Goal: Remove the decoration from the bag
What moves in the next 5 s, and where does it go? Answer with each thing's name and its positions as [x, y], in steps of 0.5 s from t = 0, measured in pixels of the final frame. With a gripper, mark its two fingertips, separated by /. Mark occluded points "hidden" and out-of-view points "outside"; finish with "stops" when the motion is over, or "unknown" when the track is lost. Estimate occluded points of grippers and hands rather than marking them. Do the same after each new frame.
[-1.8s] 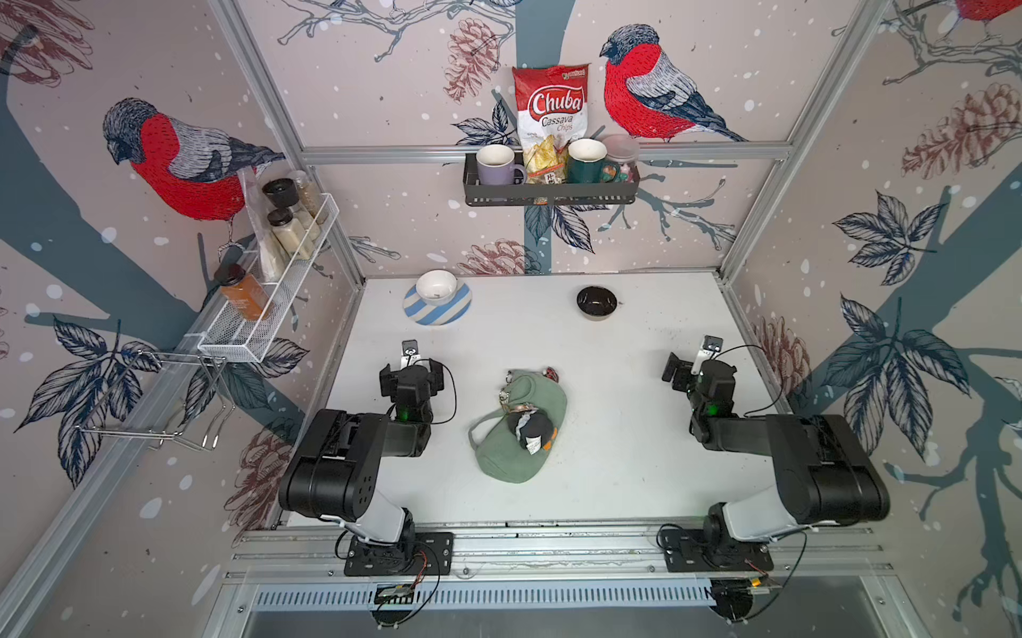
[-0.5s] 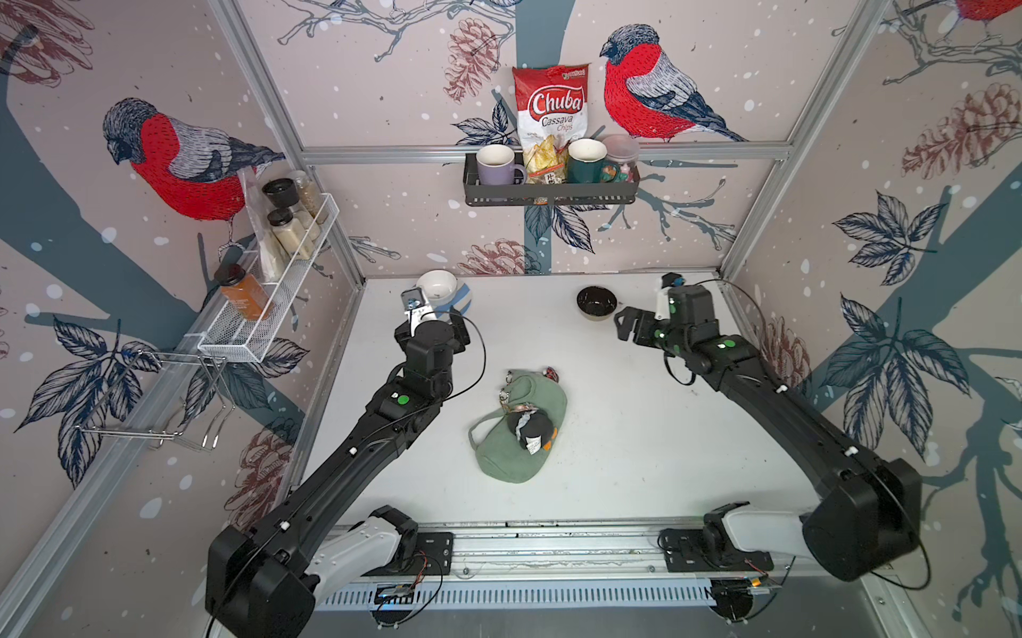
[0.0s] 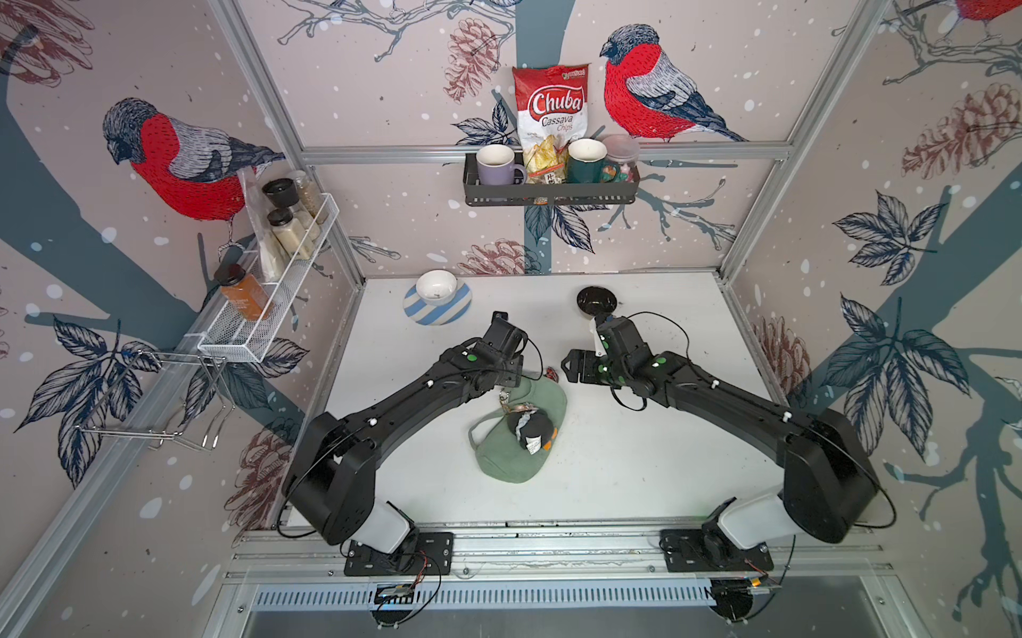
green fabric bag: [519, 427] [519, 427] [519, 427] [525, 424] [533, 419] [545, 403] [567, 414] [565, 416] [560, 415] [563, 415] [566, 422]
black and white plush keychain: [532, 426] [532, 426] [532, 426] [536, 418] [542, 407] [565, 394] [571, 395] stops
red and white charm: [548, 375] hidden hidden hidden hidden [521, 362] [532, 397] [540, 392] [545, 382] stops
robot's left gripper: [485, 363]/[514, 367] [471, 379]/[499, 376] [436, 368]/[469, 358] [438, 372]/[475, 361] [448, 366]/[484, 357] [497, 358]/[526, 364] [534, 365]/[551, 372] [544, 367]/[560, 373] [552, 371]/[558, 374] stops
robot's right gripper: [564, 365]/[593, 368] [534, 364]/[554, 364] [517, 381]/[536, 376] [528, 383]/[529, 383] [536, 349]/[537, 349] [560, 331]/[562, 331] [564, 339]/[566, 339] [561, 343]/[563, 343] [562, 342]/[564, 342] [568, 340]/[570, 340] [571, 342]/[583, 342]

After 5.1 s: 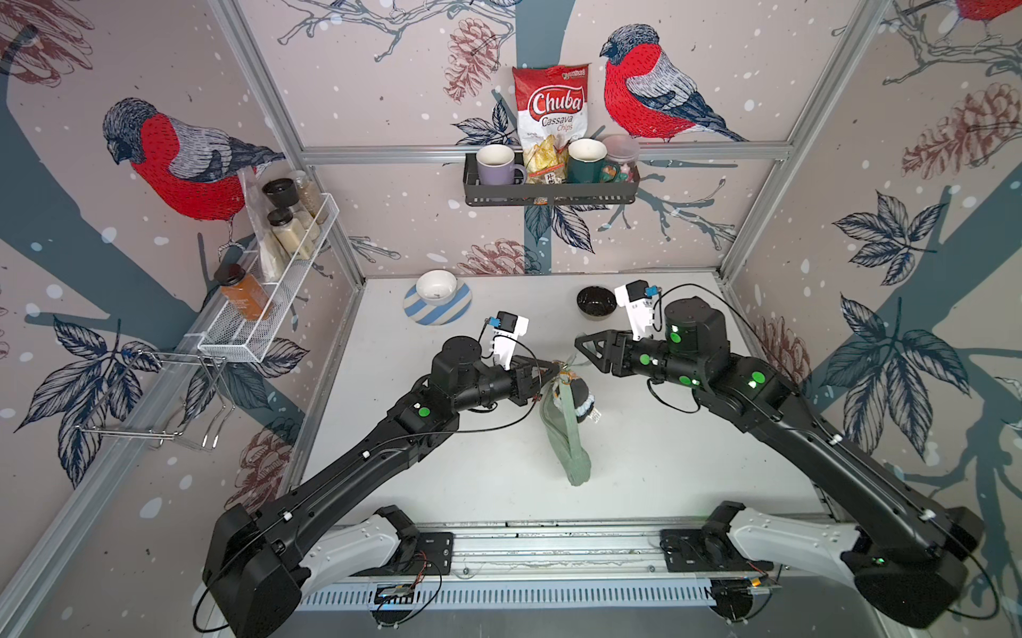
green fabric bag: [565, 426] [567, 408] [570, 427] [572, 440] [582, 427] [593, 415] [604, 402] [596, 399] stops
black and white plush keychain: [577, 397] [572, 389] [584, 404] [589, 418] [600, 408] [611, 399] [621, 389] [610, 383] [616, 379] [621, 375] [624, 376]
red and white charm: [545, 384] [535, 386] [537, 404] [548, 407] [564, 390] [580, 373] [596, 356] hidden hidden hidden hidden
robot's left gripper: [557, 367]/[558, 368] [548, 361]/[548, 361] [556, 373]/[556, 373] [567, 387]/[568, 387] [578, 395]/[579, 396] [560, 381]/[576, 393] [573, 375]/[599, 392] [595, 354]/[618, 367] [604, 347]/[606, 348] [616, 351]/[616, 351] [617, 348]/[617, 348]
robot's right gripper: [576, 343]/[590, 342] [605, 344]/[620, 341] [560, 364]/[578, 359] [560, 357]/[569, 356] [571, 352]/[572, 352] [595, 336]/[596, 336] [619, 316]/[621, 316] [624, 311]/[625, 312] [626, 314]/[627, 315] [637, 319]/[655, 319] [638, 334]/[650, 328]

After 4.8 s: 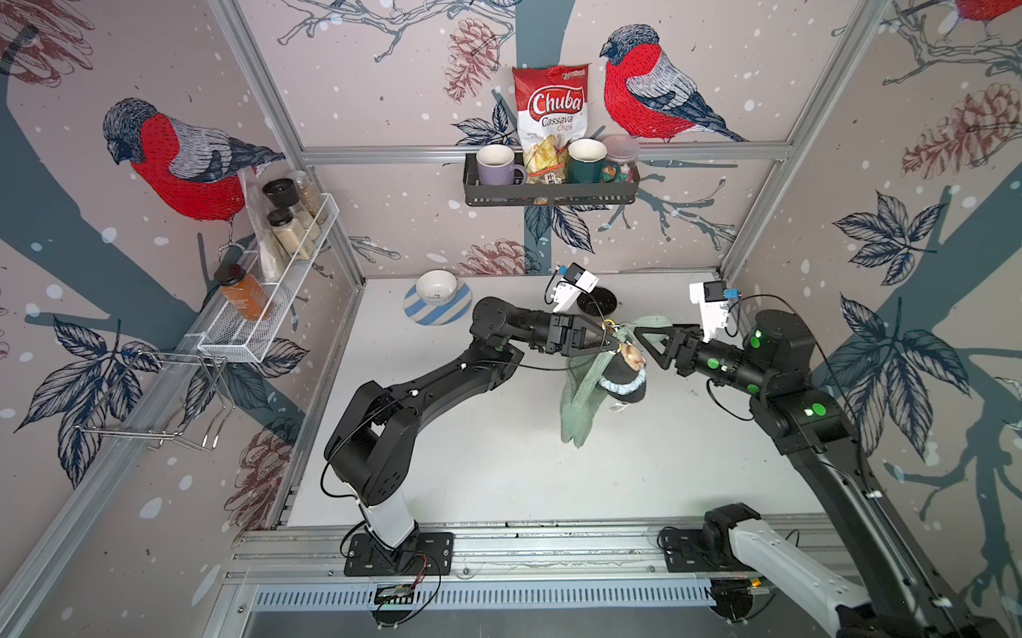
green fabric bag: [591, 389] [595, 398] [598, 400] [599, 398] [601, 394] [602, 384] [604, 375] [618, 381] [622, 378] [628, 394] [623, 398]
black and white plush keychain: [624, 373] [624, 381] [622, 383] [619, 380] [616, 378] hidden hidden [605, 366] [601, 379] [612, 394] [613, 397]
red and white charm: hidden hidden hidden hidden [581, 354] hidden hidden [647, 383] hidden hidden hidden
robot's left gripper: [619, 344]/[618, 344] [620, 355]/[619, 355] [620, 358]/[621, 359] [595, 368]/[613, 387] [594, 368]/[620, 388] [605, 345]/[633, 359] [614, 342]/[622, 346] [608, 340]/[610, 341] [603, 347]/[609, 352] [608, 357]/[620, 370] [610, 355]/[623, 370]
robot's right gripper: [636, 331]/[650, 328] [651, 334]/[652, 333] [660, 332]/[660, 332] [648, 328]/[648, 328] [643, 320]/[644, 320] [639, 314]/[640, 314] [636, 310]/[637, 310] [634, 314]/[635, 315] [642, 325]/[644, 324] [637, 332]/[638, 332] [635, 335]/[636, 334]

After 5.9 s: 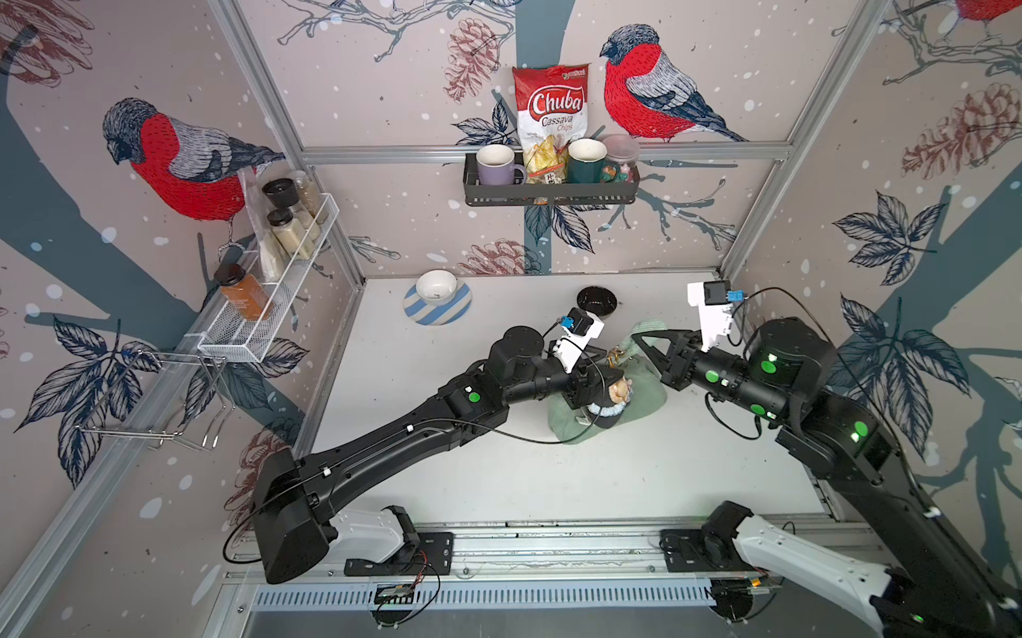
green fabric bag: [610, 397] [613, 395] [610, 396] [612, 392] [613, 392] [604, 393] [594, 394] [592, 396] stops
black and white plush keychain: [608, 397] [611, 394] [608, 395] [605, 392] [605, 389] [600, 385] [592, 380] stops
robot's left gripper: [607, 355]/[623, 374] [610, 358]/[620, 370] [606, 352]/[621, 368] [607, 352]/[621, 368] [612, 358]/[617, 363] [610, 356]/[613, 360] [602, 351]/[604, 353] [600, 349]/[602, 351] stops
robot's right gripper: [635, 333]/[636, 333] [636, 332]/[637, 332] [635, 333]/[636, 333] [636, 334]/[637, 333] [638, 334]/[639, 334] [640, 336]/[641, 336] [639, 346]/[640, 346] stops

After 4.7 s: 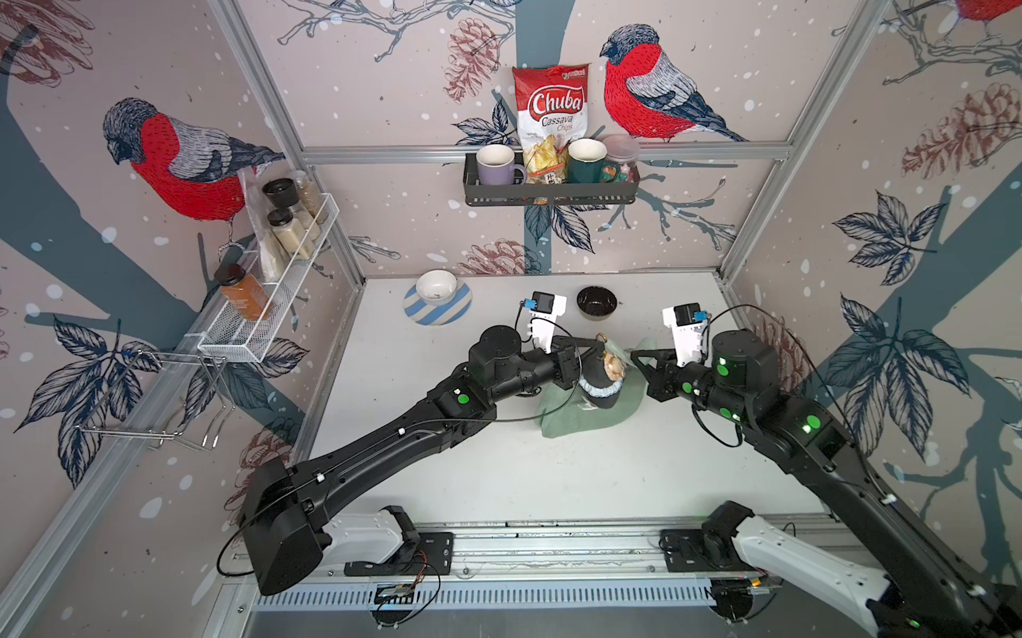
green fabric bag: [592, 399] [586, 404] [588, 373] [588, 387] [588, 400] [593, 408] [609, 412] [608, 399] [524, 419] [581, 423] [602, 427]
black and white plush keychain: [600, 378] [581, 373] [572, 364] [525, 374] [479, 384] [476, 400] [492, 412] stops
red and white charm: hidden [659, 407] hidden hidden [608, 376] [612, 380] [623, 377] hidden hidden [581, 389] [582, 393]
robot's left gripper: [600, 344]/[602, 344] [576, 338]/[578, 339] [571, 335]/[572, 335] [514, 322]/[515, 322] [461, 365]/[462, 364] [462, 374]/[482, 368] [549, 352]/[572, 367] [510, 337]/[536, 354] [500, 337]/[528, 352] [530, 350]/[554, 364] [566, 366]/[595, 388]
robot's right gripper: [634, 355]/[635, 354] [627, 340]/[628, 340] [630, 326]/[631, 326] [630, 329]/[631, 329] [609, 347]/[610, 347] [630, 364]/[632, 363] [643, 382]/[644, 381] [583, 323]/[584, 322] [583, 350]/[584, 350] [617, 376]/[617, 376] [628, 375]/[631, 375]

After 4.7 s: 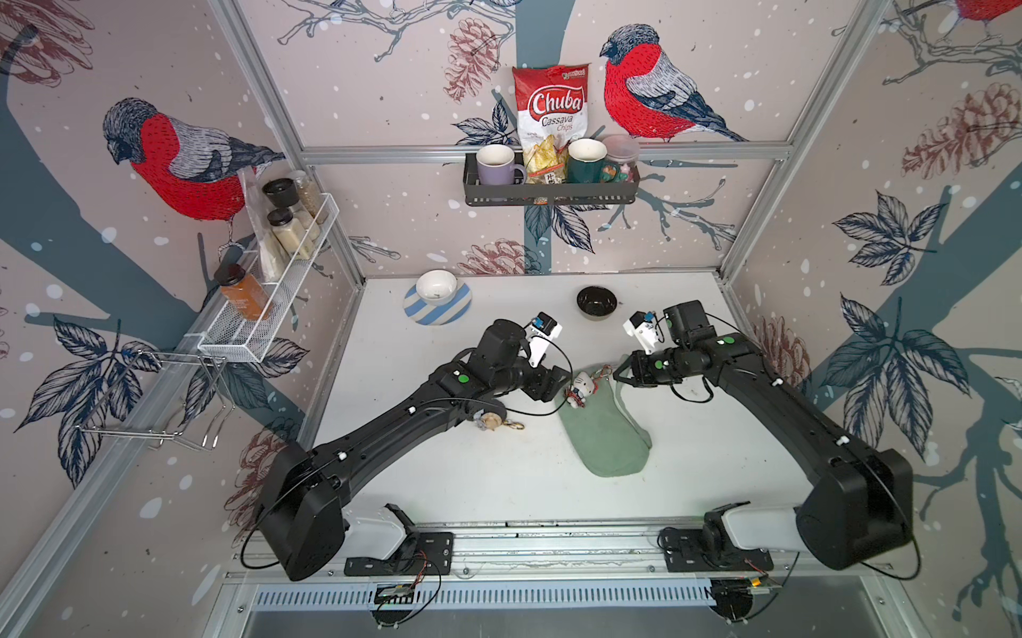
red and white charm: [581, 389] [582, 395] [580, 397] [580, 397] [580, 397] [580, 397] [579, 397] [577, 393] [576, 387] [566, 397] [560, 404]
robot's left gripper: [546, 358]/[570, 376] [578, 364]/[607, 384] [594, 367]/[614, 381] [593, 368]/[610, 379] [595, 371]/[608, 382] [594, 373]/[606, 384] [596, 377]/[602, 382] [597, 369]/[599, 371] [604, 360]/[606, 361] [603, 368]/[605, 370] [596, 379]/[598, 380]
robot's right gripper: [614, 377]/[615, 377] [637, 380]/[641, 380] [655, 384]/[657, 385] [660, 385]/[661, 386] [658, 384]/[659, 385] [657, 383]/[658, 383] [656, 382]/[657, 383] [658, 373]/[659, 374] [659, 350]/[673, 345] [608, 376]/[616, 362] [607, 371]/[617, 354]

